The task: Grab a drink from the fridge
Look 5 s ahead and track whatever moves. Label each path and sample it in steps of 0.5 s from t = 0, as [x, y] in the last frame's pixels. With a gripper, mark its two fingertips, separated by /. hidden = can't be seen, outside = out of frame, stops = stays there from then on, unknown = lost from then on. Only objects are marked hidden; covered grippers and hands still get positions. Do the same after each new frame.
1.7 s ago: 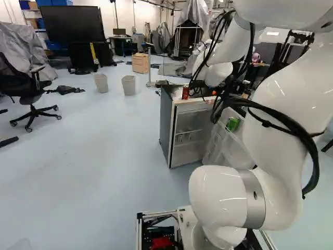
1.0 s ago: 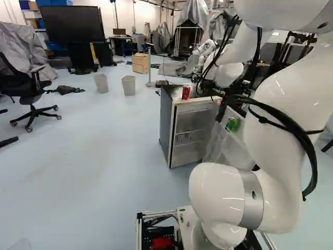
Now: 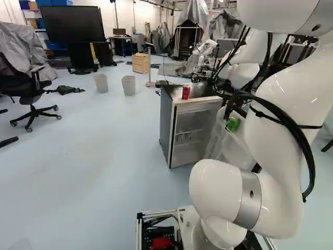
robot's right gripper: [220, 91]/[240, 99] [228, 92]/[248, 102] [236, 95]/[255, 107] [243, 99]/[261, 113] [250, 104]/[267, 120] [255, 109]/[272, 126] [253, 113]/[270, 130] [252, 116]/[269, 132] [252, 116]/[269, 133] [249, 117]/[266, 134] [247, 116]/[264, 133]

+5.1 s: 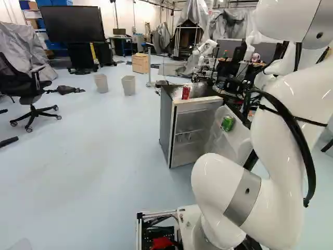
mini fridge door: [229, 146] [226, 147] [223, 147] [218, 147] [213, 147] [209, 147] [204, 145] [201, 144] stops
green soda can: [227, 123] [225, 123] [222, 122] [218, 121] [214, 120] hidden hidden hidden hidden hidden hidden
robot's right gripper: [247, 116]/[264, 133] [245, 116]/[262, 132] [240, 116]/[258, 133] [235, 117]/[253, 133] [229, 117]/[247, 134] [225, 118]/[244, 135] [231, 117]/[253, 132] [232, 113]/[256, 123] [228, 110]/[253, 117] [220, 107]/[244, 110] [215, 108]/[238, 109]

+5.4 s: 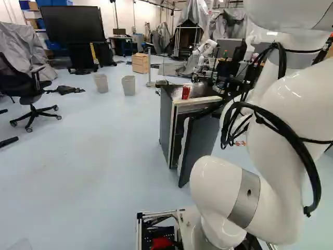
mini fridge door: [199, 143] [199, 143] [199, 143] [198, 142] [197, 141] [196, 139] [196, 138] [195, 136] stops
robot's right gripper: [215, 113]/[238, 115] [211, 116]/[233, 118] [206, 119]/[227, 120] [202, 119]/[222, 120] [199, 118]/[219, 118] [196, 116]/[215, 116] [193, 114]/[211, 113] [190, 112]/[208, 111] stops

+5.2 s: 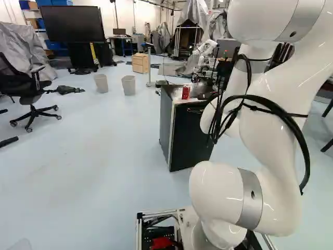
red soda can: [186, 92] [186, 92] [186, 92] [186, 92] [186, 92] [186, 91] [186, 89] [186, 85] stops
robot's right gripper: [188, 109]/[207, 108] [184, 100]/[203, 99] [178, 95]/[196, 94] [176, 92]/[193, 91] [176, 90]/[193, 89] [179, 89]/[189, 88] [182, 86]/[186, 86] [182, 81]/[187, 81] [183, 77]/[187, 76] [182, 78]/[187, 77] [181, 79]/[186, 79]

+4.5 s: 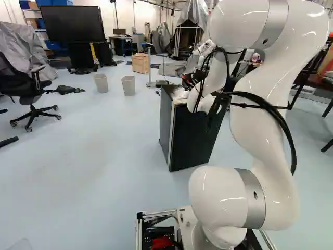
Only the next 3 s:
red soda can: [186, 81] [185, 83] [184, 88] [183, 97] [184, 107] [184, 113] [185, 114]
robot's right gripper: [182, 78]/[187, 77] [181, 79]/[186, 79] [180, 85]/[185, 84] [179, 95]/[185, 95] [179, 104]/[185, 104] [179, 110]/[186, 110] [179, 111]/[186, 111]

